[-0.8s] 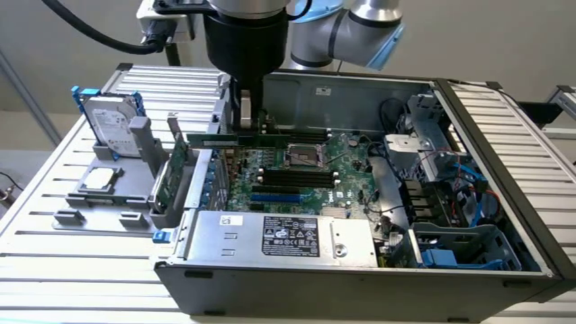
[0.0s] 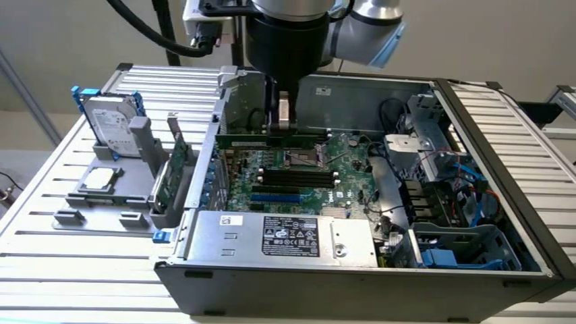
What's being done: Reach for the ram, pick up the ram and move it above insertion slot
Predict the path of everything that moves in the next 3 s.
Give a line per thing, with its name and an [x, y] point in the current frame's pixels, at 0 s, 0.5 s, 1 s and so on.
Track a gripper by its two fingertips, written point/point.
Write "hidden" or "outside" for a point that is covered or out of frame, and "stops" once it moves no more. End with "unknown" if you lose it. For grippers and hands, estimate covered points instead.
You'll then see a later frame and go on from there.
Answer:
green RAM module: [271, 141] [276, 138] [282, 134] [287, 131] [292, 127] [295, 125] [297, 122]
gripper: [278, 142]/[278, 144] [292, 139]/[292, 141] [299, 135]/[299, 136] [303, 131]/[303, 133] [305, 128]/[305, 130] [305, 125]/[306, 127] [307, 123]/[307, 125]

